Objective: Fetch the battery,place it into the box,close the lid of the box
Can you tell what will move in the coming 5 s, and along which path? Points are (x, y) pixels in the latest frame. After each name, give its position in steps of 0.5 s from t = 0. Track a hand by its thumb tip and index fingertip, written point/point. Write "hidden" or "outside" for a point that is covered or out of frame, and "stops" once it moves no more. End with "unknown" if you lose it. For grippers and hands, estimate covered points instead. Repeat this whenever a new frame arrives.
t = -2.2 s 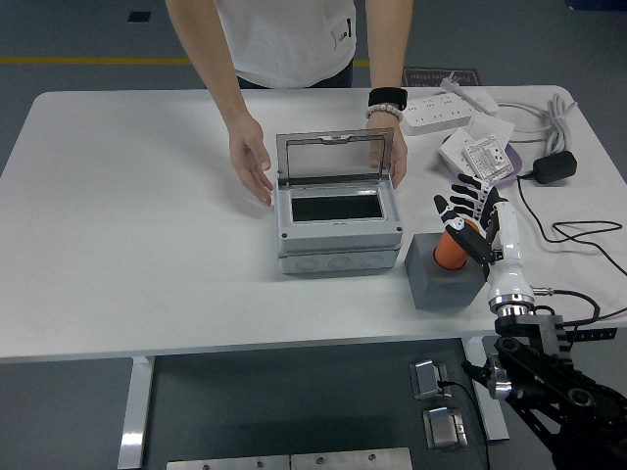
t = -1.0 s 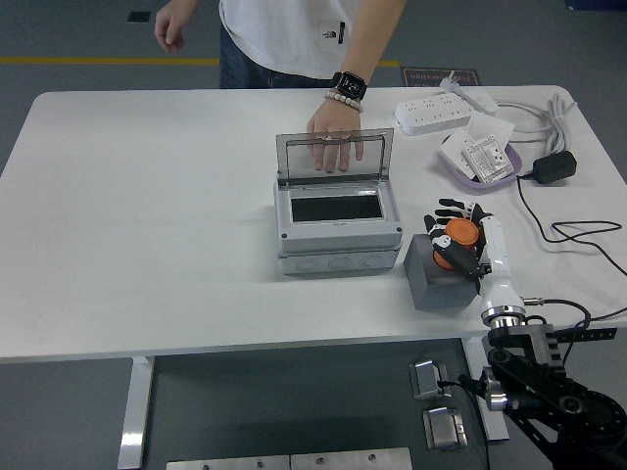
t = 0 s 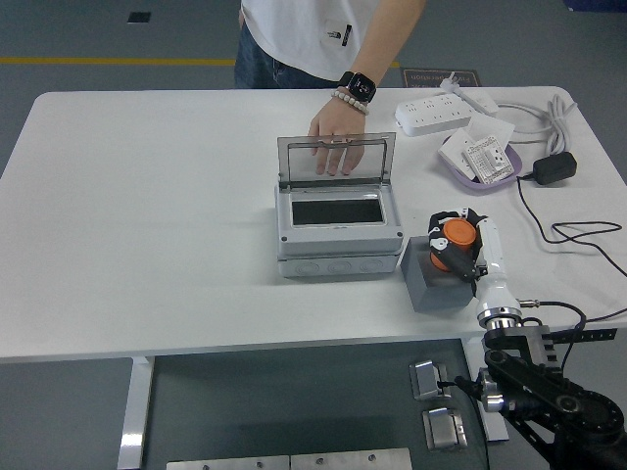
orange cylindrical battery: (454, 244) (451, 244) (447, 236) (450, 217) (447, 198) (412, 191) (365, 188) (331, 187) (316, 186) (321, 186) (324, 186)
white and black robot hand: (432, 226)/(433, 216) (429, 227)/(430, 218) (424, 219)/(425, 209) (423, 195)/(424, 184) (415, 187)/(415, 175) (381, 191)/(380, 180) (342, 196)/(340, 184) (312, 200)/(308, 187) (297, 200)/(293, 186) (300, 200)/(296, 186) (303, 198)/(300, 184)

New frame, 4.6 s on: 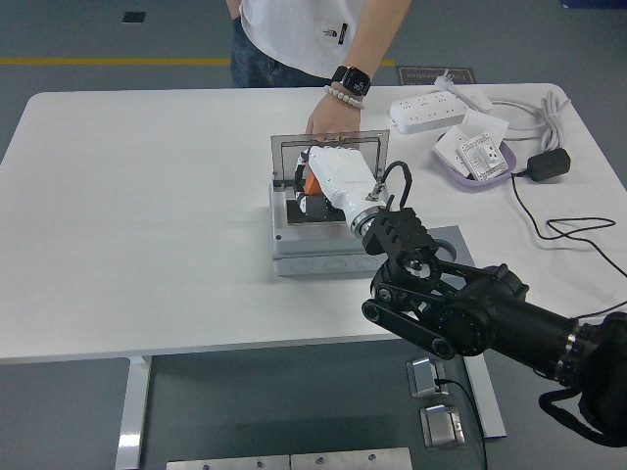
orange cylindrical battery: (321, 186) (324, 186) (329, 200) (333, 211) (333, 211) (333, 211) (321, 215) (312, 219) stops
transparent hinged box lid: (329, 158) (329, 158) (329, 158) (329, 158) (329, 158) (329, 158) (329, 158) (329, 158) (329, 158) (328, 162) (329, 171)
white and black robot hand: (301, 200)/(297, 186) (304, 198)/(301, 184) (288, 184)/(300, 162) (275, 164)/(299, 136) (276, 120)/(301, 102) (288, 108)/(312, 93) (295, 103)/(318, 92) (304, 103)/(326, 96) (310, 110)/(331, 106) (305, 129)/(326, 126) (305, 142)/(328, 138)
human hand on the left: outside outside outside outside outside (185, 65)/(191, 79) (260, 148)/(260, 163) (226, 147)/(228, 157) (107, 69)/(117, 74) outside outside

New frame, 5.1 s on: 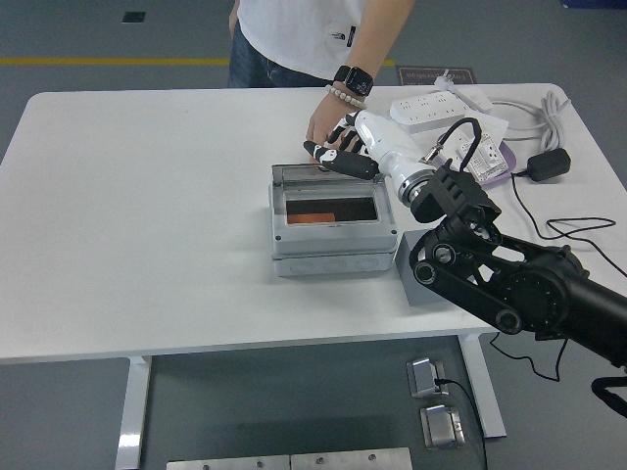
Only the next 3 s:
transparent hinged box lid: (329, 173) (330, 185) (332, 200) stops
white and black robot hand: (306, 144)/(328, 140) (306, 164)/(336, 159) (313, 168)/(345, 166) (363, 123)/(392, 129) (459, 56)/(460, 86) (515, 79)/(483, 96) (537, 92)/(500, 102)
human hand on the left: outside outside outside (225, 48)/(231, 51) (227, 45)/(232, 50) (211, 52)/(214, 58) (205, 118)/(209, 137)
human hand with watch and bracelet on the right: (309, 143)/(312, 172) (309, 143)/(312, 172) (310, 142)/(312, 172) (309, 141)/(312, 172) (309, 141)/(312, 172) (307, 142)/(312, 172) (356, 151)/(383, 169)

